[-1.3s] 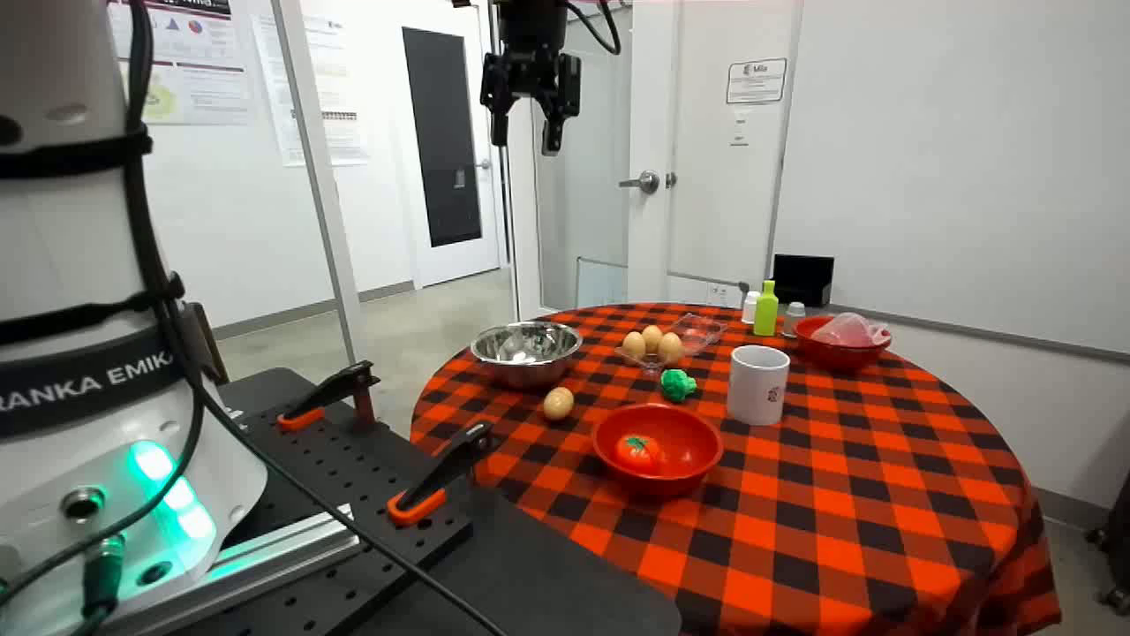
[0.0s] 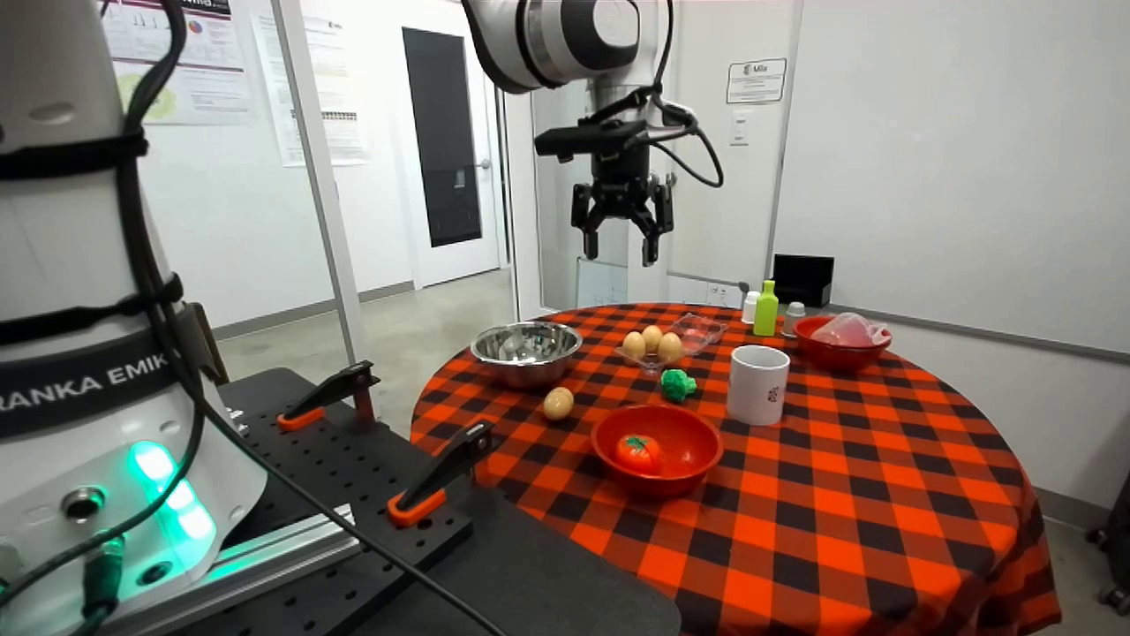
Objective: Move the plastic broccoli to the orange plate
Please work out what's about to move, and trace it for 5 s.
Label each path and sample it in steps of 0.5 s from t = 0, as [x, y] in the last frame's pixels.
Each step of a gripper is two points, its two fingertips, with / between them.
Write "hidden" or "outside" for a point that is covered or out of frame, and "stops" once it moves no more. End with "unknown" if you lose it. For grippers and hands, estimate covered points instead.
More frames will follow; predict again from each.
green plastic broccoli half: [676, 383] [676, 383] [676, 383] [676, 383] [676, 383] [676, 383] [676, 383] [676, 380] [673, 372] [668, 333] [659, 313]
gripper: [647, 265]/[595, 260] [686, 301]/[631, 294] [697, 328]/[645, 318] [699, 355]/[649, 344] [698, 376]/[650, 363] [703, 385]/[656, 372] [700, 392]/[655, 379] [688, 396]/[661, 387] [684, 392]/[662, 385] [670, 364]/[662, 362] [657, 342]/[655, 342]

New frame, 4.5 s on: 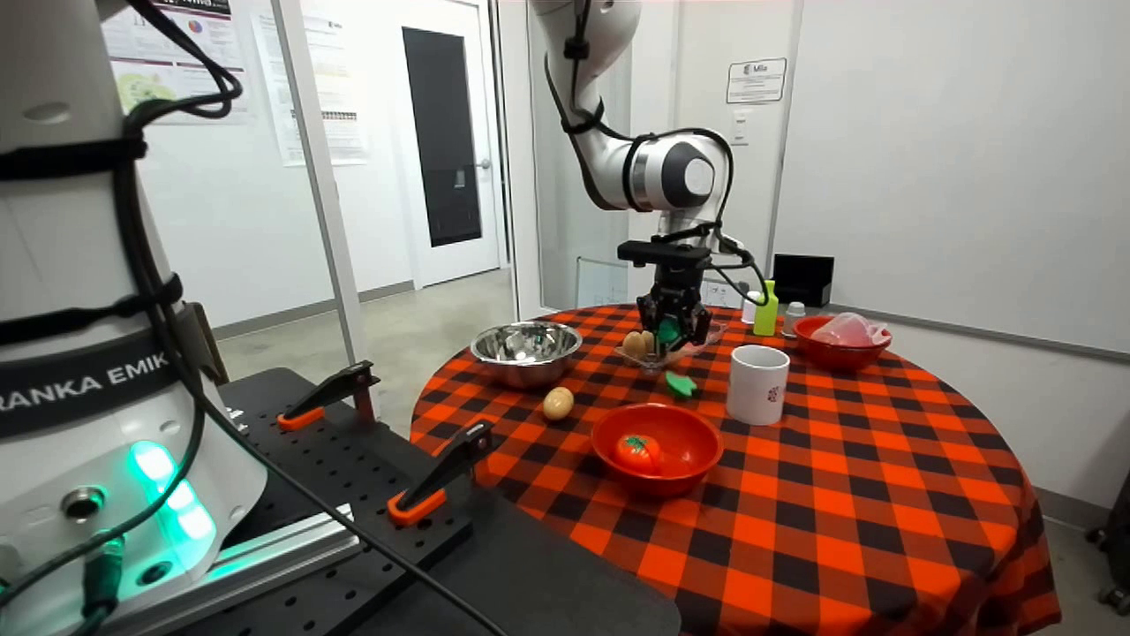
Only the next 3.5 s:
green plastic broccoli half: [667, 330] [658, 314] [648, 334] [650, 359] [653, 384] [673, 438] [678, 463] [678, 463]
gripper: [669, 362]/[662, 360] [656, 342]/[654, 342] [644, 365]/[643, 365] [633, 403]/[631, 401] [645, 422]/[643, 419] [663, 435]/[646, 413] [672, 437]/[646, 404] [667, 409]/[637, 379]

